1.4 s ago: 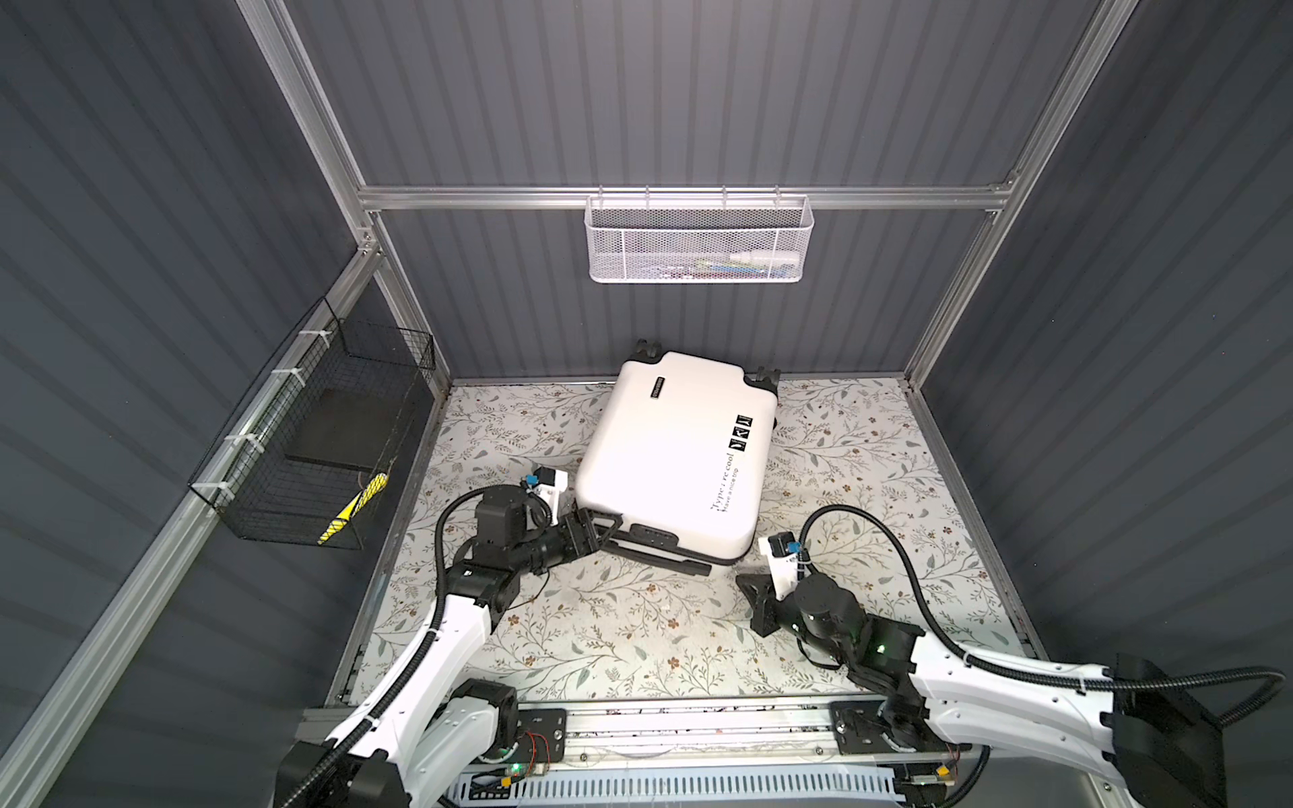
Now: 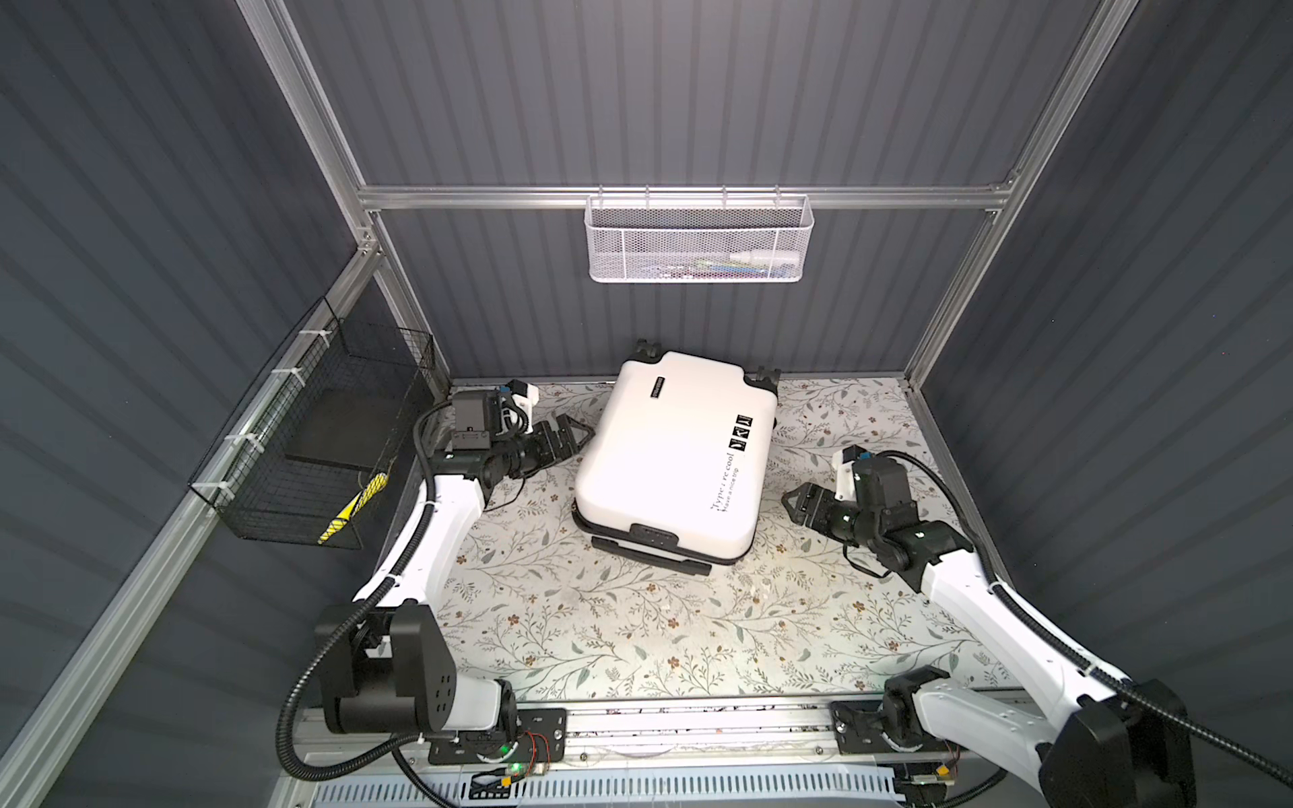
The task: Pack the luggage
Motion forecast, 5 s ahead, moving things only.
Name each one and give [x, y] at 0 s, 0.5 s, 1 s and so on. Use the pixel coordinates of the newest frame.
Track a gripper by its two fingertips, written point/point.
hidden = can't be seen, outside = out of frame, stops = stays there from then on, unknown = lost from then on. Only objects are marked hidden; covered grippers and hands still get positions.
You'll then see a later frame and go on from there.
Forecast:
white hard-shell suitcase: [677, 459] [677, 459] [686, 460] [705, 463] [705, 463] [705, 463] [705, 463] [705, 463] [705, 463] [706, 447] [707, 434]
robot's left gripper: [557, 450]/[591, 432] [572, 478]/[601, 462] [590, 480]/[621, 467] [611, 487]/[646, 479] [569, 506]/[614, 507] [572, 533]/[606, 537] [575, 530]/[605, 534] [549, 535]/[582, 529] [549, 536]/[583, 528] [550, 532]/[586, 526] [573, 524]/[610, 527]
robot's right gripper: [783, 498]/[815, 512] [764, 475]/[795, 488] [771, 457]/[802, 471] [807, 437]/[837, 456] [820, 474]/[848, 493] [813, 492]/[837, 509] [806, 497]/[829, 514] [797, 554]/[822, 567] [777, 564]/[803, 581] [771, 524]/[798, 545] [799, 495]/[826, 517]

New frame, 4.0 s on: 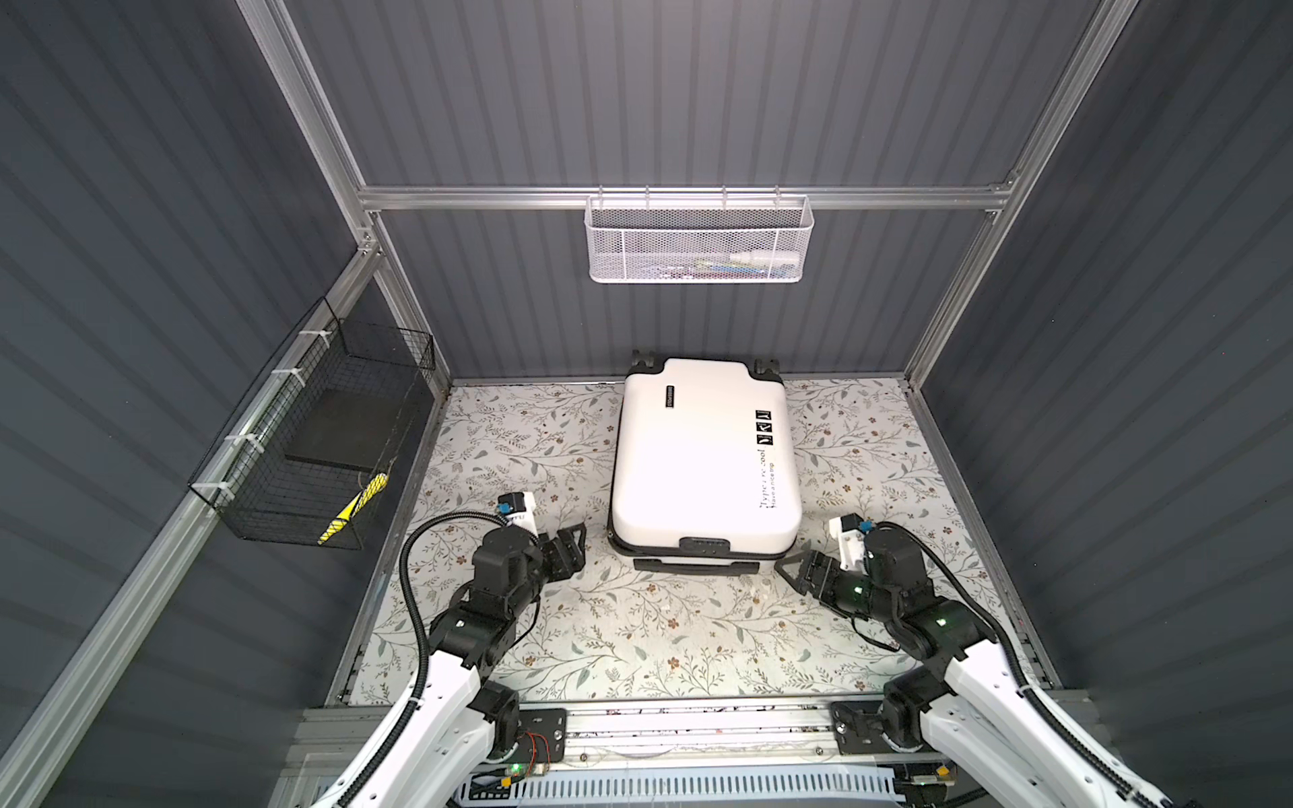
white hard-shell suitcase: [705, 463] [706, 447] stops
robot's left gripper: [549, 536]/[583, 528] [550, 532]/[586, 526] [573, 524]/[610, 527] [587, 497]/[619, 512] [607, 493]/[628, 514] [614, 491]/[631, 511] [616, 497]/[629, 514] [617, 506]/[624, 515] [617, 511]/[618, 511] stops
robot's right gripper: [777, 564]/[803, 581] [771, 524]/[798, 545] [799, 495]/[826, 517] [813, 487]/[840, 509] [818, 472]/[845, 494] [815, 469]/[842, 491] [817, 468]/[843, 490] [815, 467]/[840, 489] [814, 465]/[839, 488] [804, 460]/[827, 483] [787, 467]/[809, 490]

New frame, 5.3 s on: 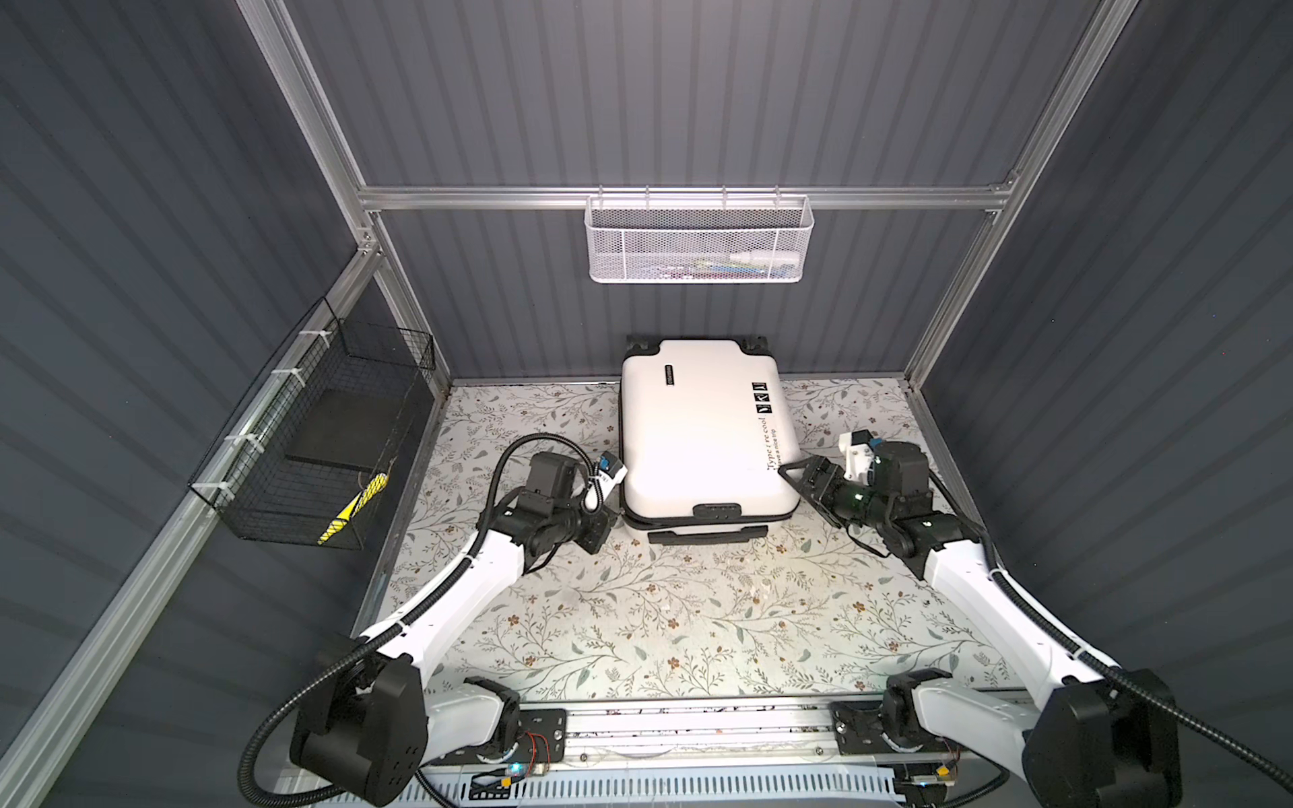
robot's left gripper: [612, 516]/[613, 517] [618, 537]/[618, 537] [634, 548]/[635, 548] [652, 552]/[653, 552] [626, 534]/[649, 547] [637, 553]/[659, 566] [646, 552]/[668, 562] [643, 545]/[665, 553] [656, 549]/[660, 550] [651, 547]/[653, 547] [632, 544]/[651, 551]
robot's right gripper: [780, 470]/[801, 492] [772, 467]/[794, 488] [761, 470]/[783, 490] [749, 475]/[772, 493] [782, 469]/[805, 490] [813, 439]/[835, 463] [828, 412]/[848, 441] [821, 428]/[839, 457] [822, 483]/[837, 512] [790, 518]/[806, 544] [776, 525]/[791, 549]

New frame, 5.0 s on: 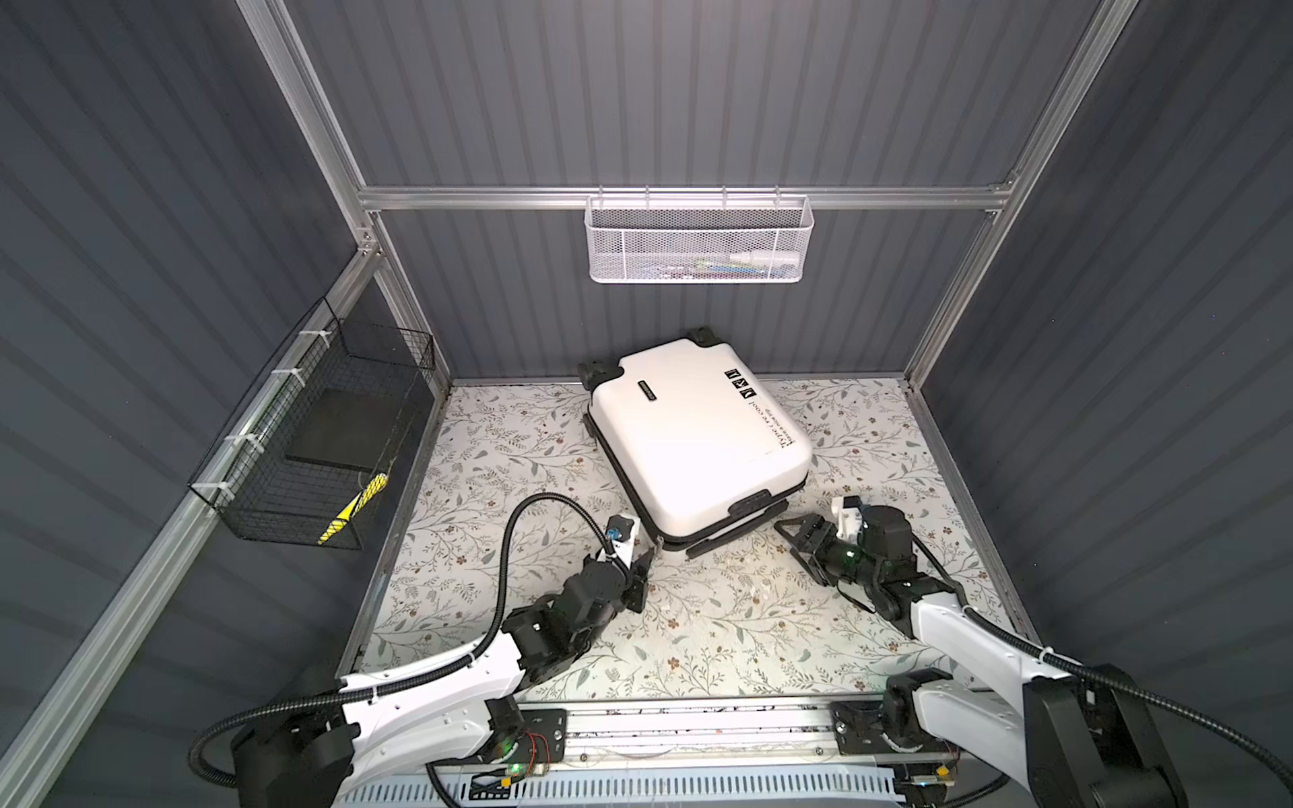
robot's left gripper: [632, 544]/[651, 551] [598, 538]/[636, 546] [602, 542]/[653, 555] [609, 545]/[660, 560] [621, 548]/[665, 564] [627, 550]/[663, 564] [631, 538]/[667, 551] [639, 541]/[654, 547] [652, 542]/[652, 543] [639, 538]/[665, 549] [623, 538]/[652, 547]
robot's right gripper: [776, 525]/[791, 549] [766, 522]/[776, 541] [762, 520]/[770, 538] [756, 515]/[763, 529] [756, 517]/[759, 524] stops

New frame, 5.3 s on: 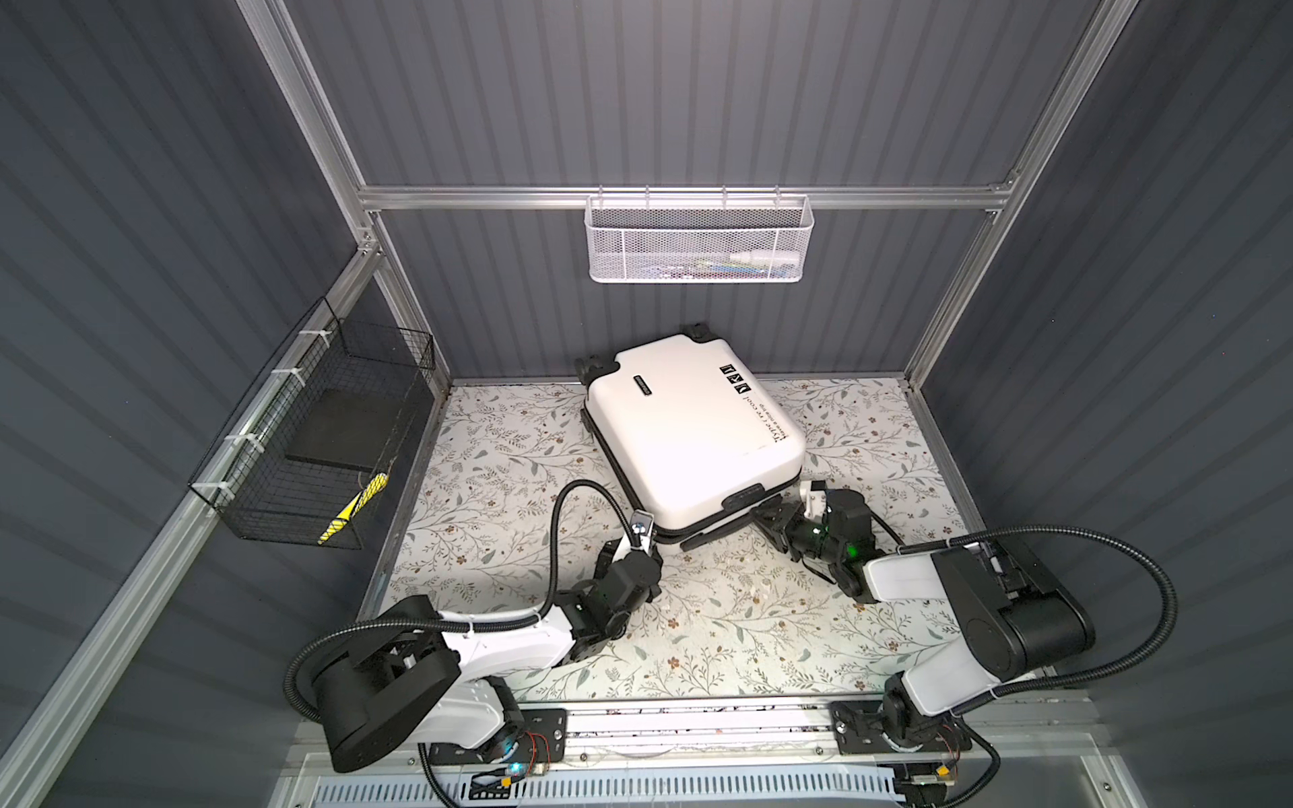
white hard-shell suitcase: [689, 436] [689, 436] [689, 436] [689, 434] [683, 434] [681, 434] [671, 436] stops
robot's left gripper: [626, 540]/[653, 549] [638, 538]/[644, 540] [644, 545]/[645, 546] [649, 550]/[649, 551] [649, 551]/[649, 551] [653, 557]/[653, 557] [655, 557]/[656, 557] [696, 565]/[697, 565] [648, 518]/[692, 537] [558, 449]/[610, 441] [527, 437]/[559, 411]
robot's right gripper: [750, 513]/[753, 520] [750, 513]/[753, 520] [749, 512]/[752, 519] [747, 512]/[750, 519] [745, 511]/[749, 518] [742, 509]/[745, 516] [739, 508]/[743, 515] [721, 517]/[725, 523] [725, 519]/[737, 537] [805, 446]/[819, 469] [800, 388]/[813, 414]

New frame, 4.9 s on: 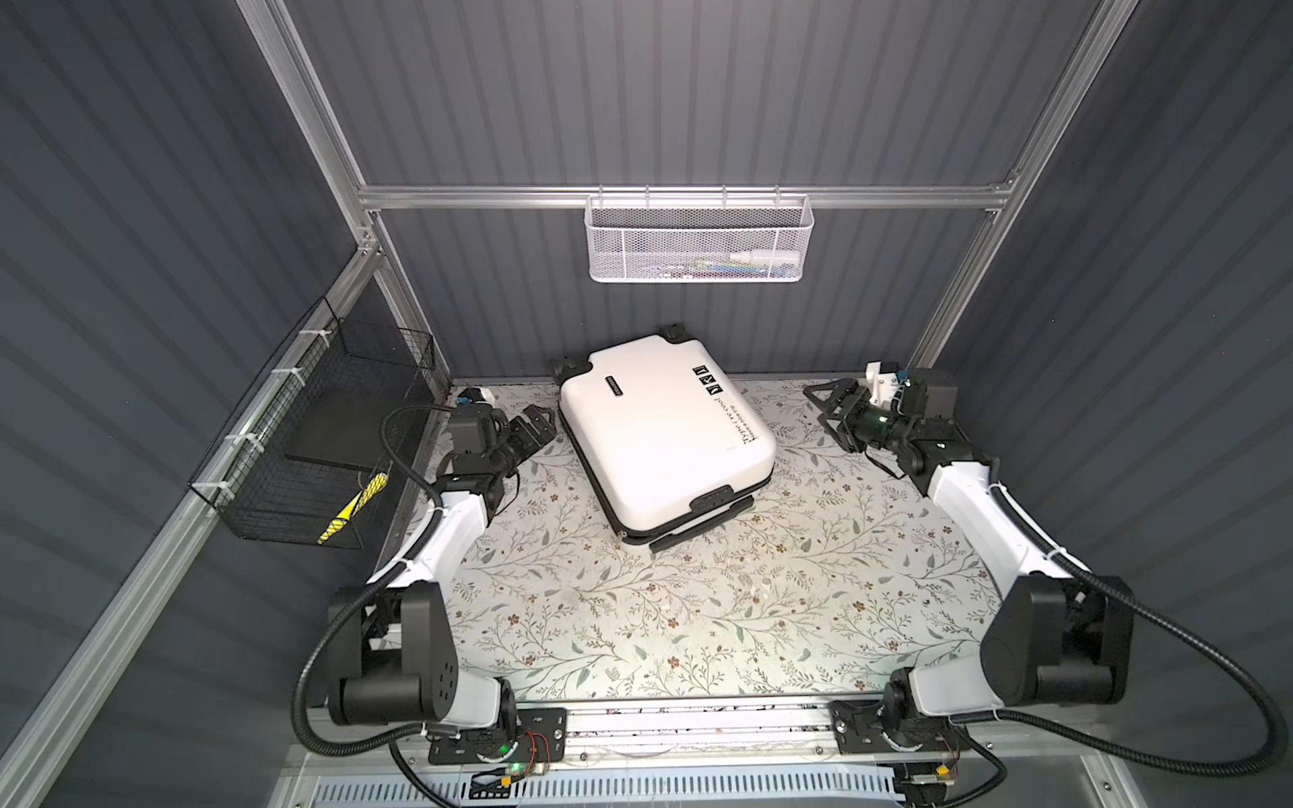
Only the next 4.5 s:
white hard-shell suitcase: [663, 436] [664, 435] [670, 433] [693, 426] stops
robot's left gripper: [518, 439]/[552, 412] [557, 421]/[577, 397] [587, 431]/[610, 411] [604, 437]/[634, 422] [565, 454]/[581, 444] [592, 459]/[592, 459] [613, 469]/[614, 469] [614, 475]/[614, 475] stops
robot's right gripper: [805, 391]/[818, 417] [760, 394]/[772, 420] [751, 430]/[765, 452] [776, 464]/[790, 486] [818, 448]/[829, 473] [812, 448]/[818, 460] [780, 446]/[785, 454] [772, 448]/[777, 453] [773, 461]/[777, 465] [775, 470]/[781, 475]

